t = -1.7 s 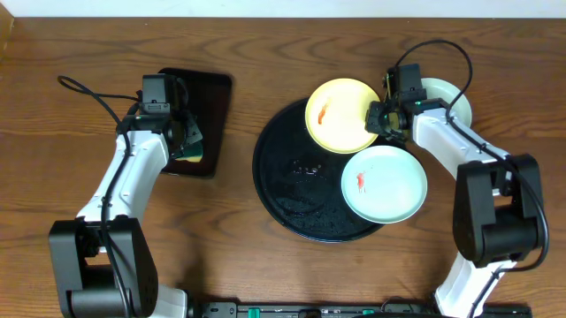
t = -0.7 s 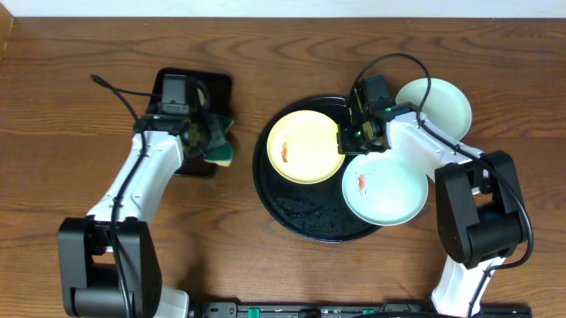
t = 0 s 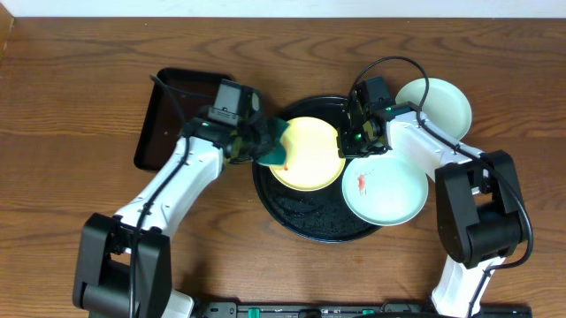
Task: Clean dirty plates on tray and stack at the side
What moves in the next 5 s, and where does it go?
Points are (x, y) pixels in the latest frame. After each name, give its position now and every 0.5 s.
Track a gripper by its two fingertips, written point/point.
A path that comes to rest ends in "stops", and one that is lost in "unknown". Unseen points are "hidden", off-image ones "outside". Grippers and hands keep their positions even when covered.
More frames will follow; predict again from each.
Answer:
green and yellow sponge: (272, 143) (293, 146) (290, 152) (271, 147) (285, 146) (288, 154) (271, 157) (278, 151) (290, 158) (274, 163) (219, 158)
robot's left gripper: (269, 141)/(271, 140) (298, 139)/(300, 138) (289, 150)/(290, 149) (249, 146)/(250, 145) (285, 138)/(286, 137) (288, 156)/(290, 155) (255, 158)/(256, 156) (280, 144)/(282, 143) (288, 160)/(290, 159) (261, 167)/(263, 165) (181, 149)/(182, 147)

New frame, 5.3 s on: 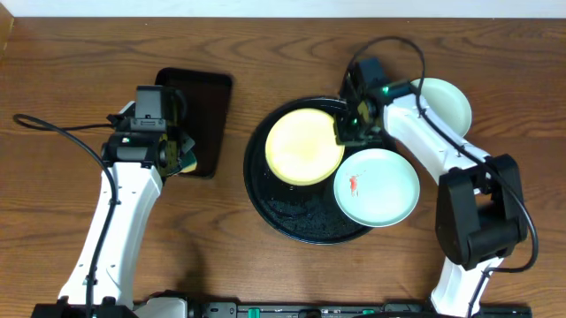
yellow plate: (304, 147) (318, 124) (339, 104) (391, 91) (446, 95) (432, 111) stops
light blue plate: (377, 187) (377, 187) (377, 187) (377, 187) (377, 187) (377, 187) (377, 187) (377, 187) (374, 182) (343, 172) (317, 175)
green and yellow sponge: (180, 154) (185, 150) (189, 148) (189, 149) (189, 149) (189, 149) (191, 149) (191, 148) (191, 148) (198, 146) (227, 145)
robot's left gripper: (164, 150)/(165, 148) (173, 136)/(176, 135) (177, 140)/(179, 139) (177, 142)/(179, 140) (177, 142)/(179, 141) (177, 142)/(179, 141) (178, 142)/(180, 141) (178, 143)/(180, 141) (178, 143)/(180, 141) (187, 141)/(189, 139) (221, 141)/(223, 140)
robot's right gripper: (344, 134)/(344, 134) (353, 104)/(353, 104) (351, 91)/(351, 91) (380, 93)/(380, 93) (486, 108)/(486, 108) (454, 113)/(463, 119) (421, 141)/(459, 161) (411, 187)/(440, 202) (413, 195)/(413, 196) (383, 178)/(383, 178) (356, 173)/(356, 173)

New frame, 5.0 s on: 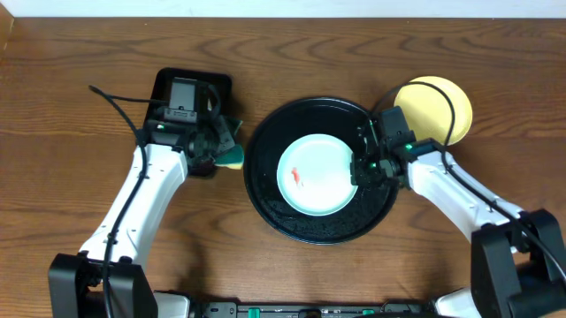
light blue plate: (317, 175) (313, 175) (313, 175) (313, 175) (313, 175) (311, 174) (312, 174) (312, 174) (315, 174) (337, 139) (338, 129)
green and yellow sponge: (227, 145) (241, 148) (283, 146) (301, 160) (300, 175) (288, 175) (297, 177) (294, 178) (237, 152) (210, 146) (201, 147)
robot's left gripper: (221, 141)/(223, 140) (233, 143)/(235, 143) (278, 140)/(280, 140) (305, 167)/(306, 166) (287, 176)/(289, 174) (275, 155)/(277, 154) (315, 170)/(317, 169) (281, 176)/(283, 175) (220, 146)/(222, 144) (199, 138)/(201, 137) (189, 141)/(191, 140)
robot's right gripper: (356, 173)/(356, 173) (350, 170)/(350, 170) (350, 169)/(350, 169) (350, 169)/(350, 169) (350, 169)/(350, 169) (349, 169)/(349, 169) (349, 169)/(349, 169) (349, 169)/(349, 169) (353, 170)/(353, 170) (376, 125)/(376, 125) (361, 106)/(361, 106)

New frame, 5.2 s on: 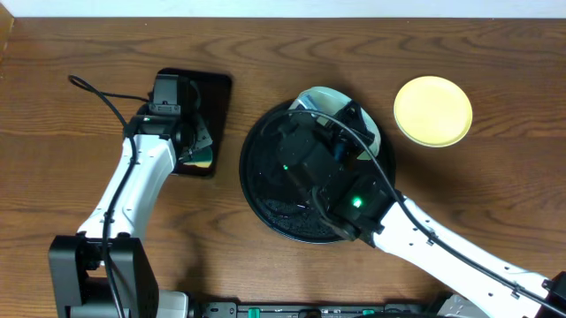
light blue plate: (339, 125) (343, 124) (341, 129) (339, 127) (337, 122) (396, 100) (428, 94) (430, 102) (432, 109) stops
green and yellow sponge: (197, 148) (191, 119) stops
robot's left gripper: (188, 140)/(190, 139) (180, 111)/(182, 110) (173, 122)/(196, 112) (143, 104)/(174, 87) (144, 139)/(177, 123) stops
robot's right gripper: (355, 104)/(355, 104) (361, 103)/(361, 103) (360, 110)/(360, 110) (362, 109)/(362, 109) (359, 109)/(359, 109) (429, 101)/(429, 101) (484, 106)/(484, 106) (454, 99)/(485, 115) (444, 114)/(483, 131) (410, 167)/(453, 174) (396, 188)/(431, 203)

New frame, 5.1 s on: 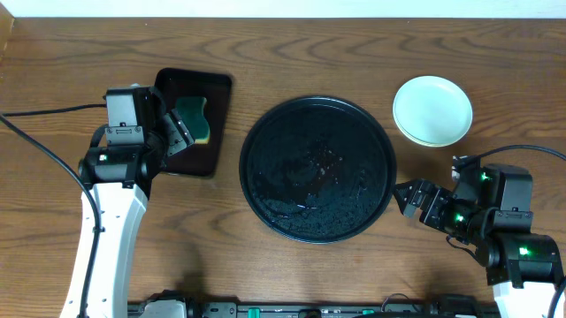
robot's left gripper: (144, 143)/(177, 126) (144, 143)/(178, 126) (144, 143)/(178, 126) (144, 143)/(177, 126) (144, 143)/(178, 126) (144, 143)/(178, 126) (144, 143)/(178, 126) (144, 143)/(178, 126) (144, 143)/(178, 126) (143, 152)/(176, 135) (148, 169)/(184, 161)
robot's right gripper: (395, 188)/(430, 204) (393, 192)/(431, 200) (393, 195)/(432, 200) (393, 189)/(434, 181) (394, 189)/(436, 179) (419, 180)/(466, 180) (425, 180)/(476, 181) stops

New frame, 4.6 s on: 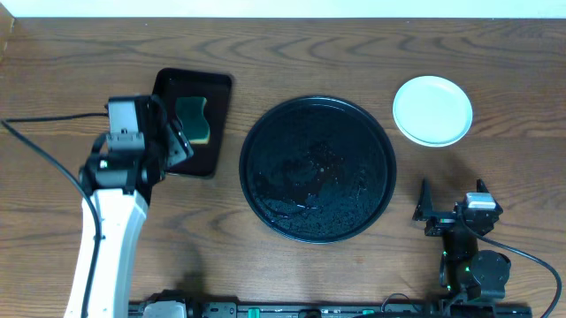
robot's left gripper: (143, 157)/(177, 141) (150, 168)/(186, 161) (158, 179)/(193, 174) (153, 177)/(190, 173) (153, 183)/(190, 179) stops

